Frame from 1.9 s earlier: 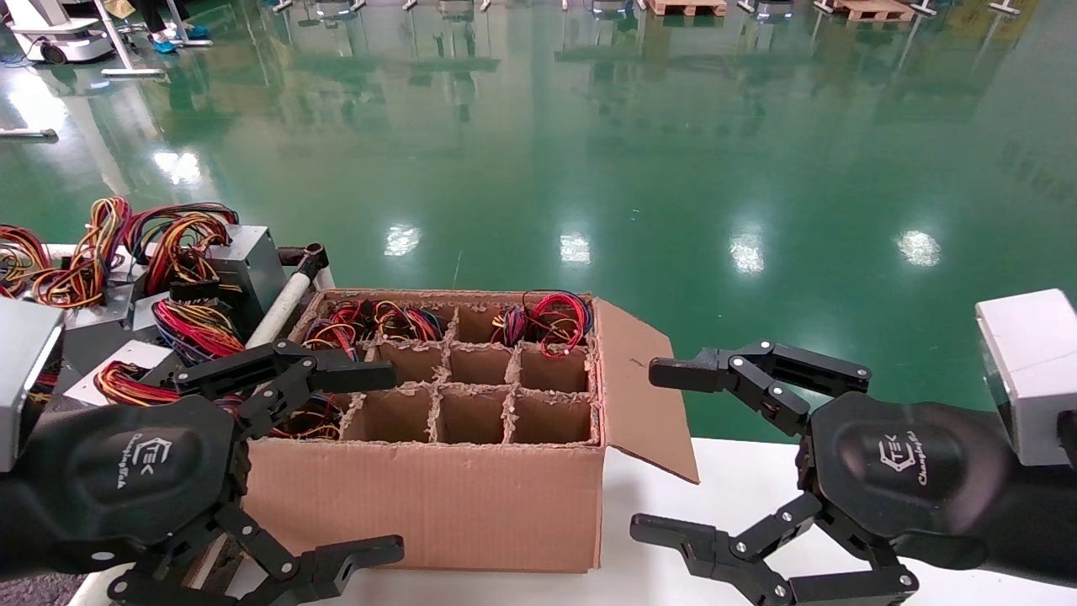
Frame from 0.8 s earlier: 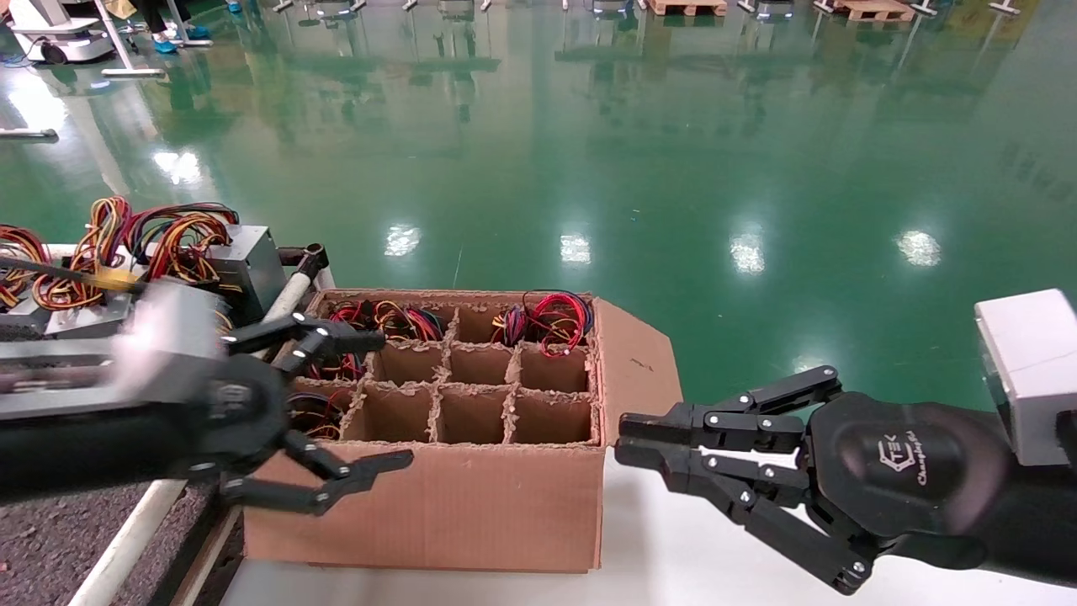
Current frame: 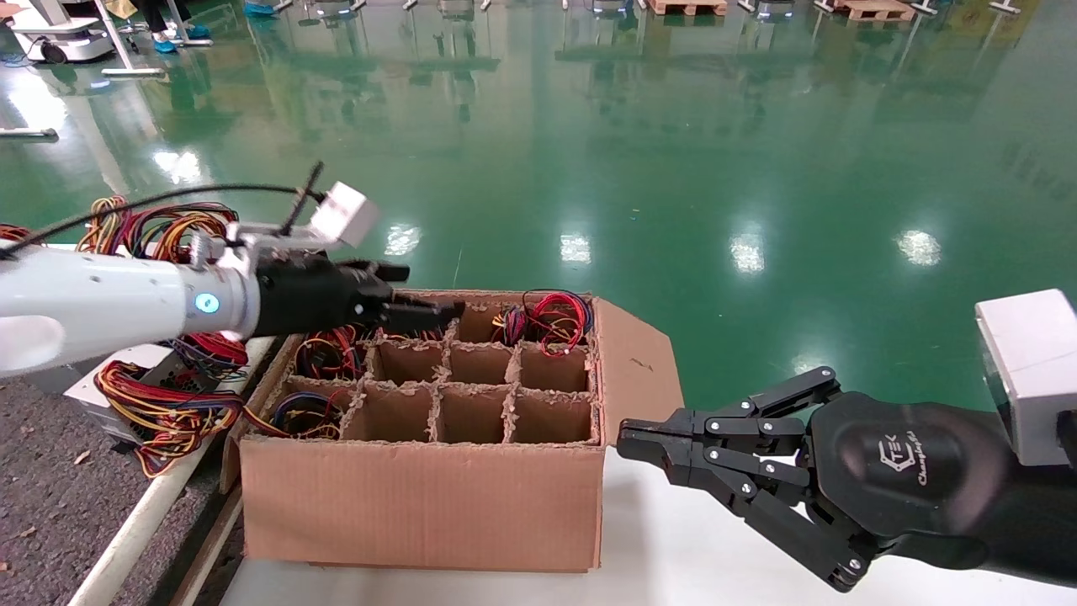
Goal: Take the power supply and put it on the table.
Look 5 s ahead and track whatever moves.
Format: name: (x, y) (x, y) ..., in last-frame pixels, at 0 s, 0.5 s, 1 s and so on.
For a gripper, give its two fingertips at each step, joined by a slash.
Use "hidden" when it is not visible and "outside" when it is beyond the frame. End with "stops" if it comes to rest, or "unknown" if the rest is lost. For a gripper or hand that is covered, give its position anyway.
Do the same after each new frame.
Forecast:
grey power supply with coloured cables: (412, 350) (412, 350) (412, 350) (412, 350) (412, 347) (414, 347) (416, 338) (416, 309) (382, 237) (211, 97) (91, 140)
robot's left gripper: (468, 305)/(428, 274) (460, 313)/(419, 284) (453, 328)/(416, 300) (442, 324)/(419, 305) (419, 307)/(411, 301) (418, 285)/(415, 283) (420, 256)/(418, 254) (415, 187)/(413, 185) (347, 77)/(344, 75) outside outside
robot's right gripper: (671, 424)/(671, 417) (671, 435)/(673, 407) (678, 463)/(684, 384) (691, 488)/(698, 369) stops

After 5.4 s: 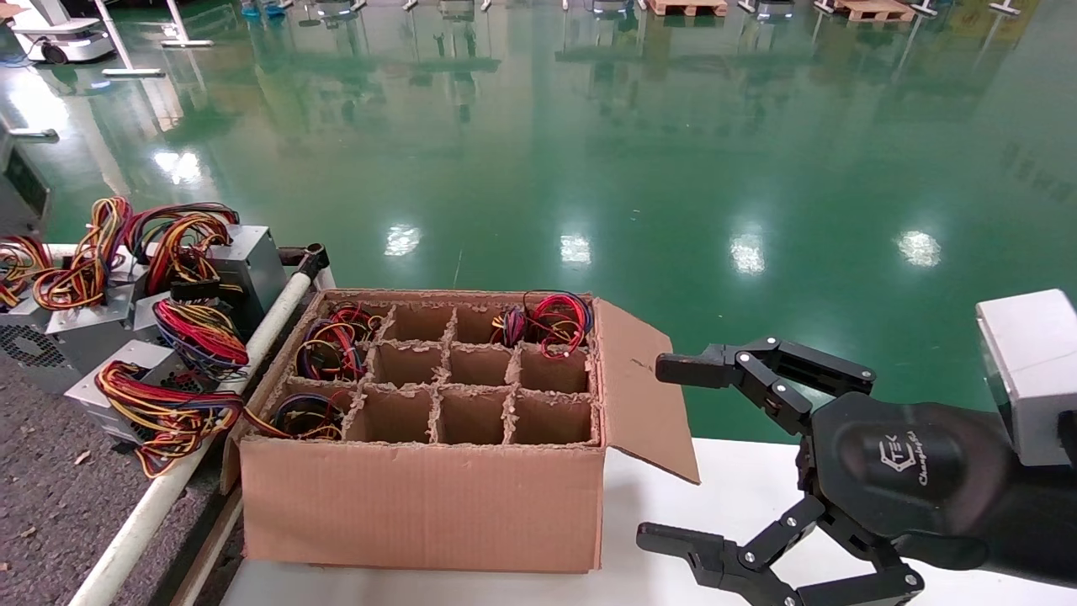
grey power supply with coloured cables: (3, 172) (13, 244) (22, 317) (53, 346) (59, 354) stops
robot's left gripper: outside outside outside outside outside outside outside (6, 165)/outside (103, 54)/outside outside outside

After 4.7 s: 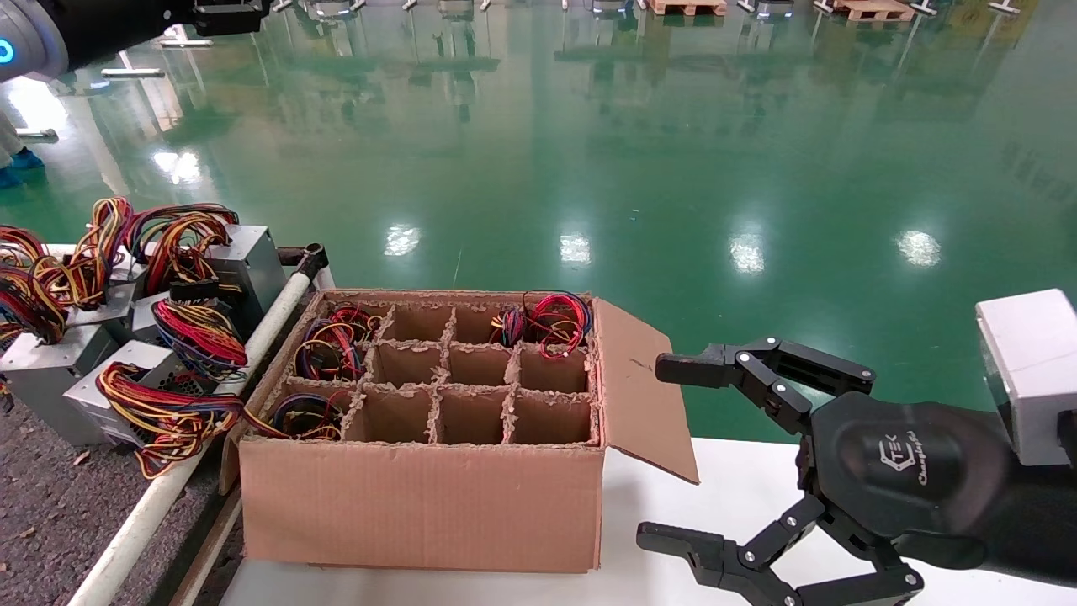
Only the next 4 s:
robot's left gripper: outside outside (285, 9)/outside (343, 127)/(283, 57) (400, 365)/(376, 261) (404, 557)/(407, 406) (405, 518)/(403, 378) (405, 506)/(401, 370) (405, 503)/(401, 368)

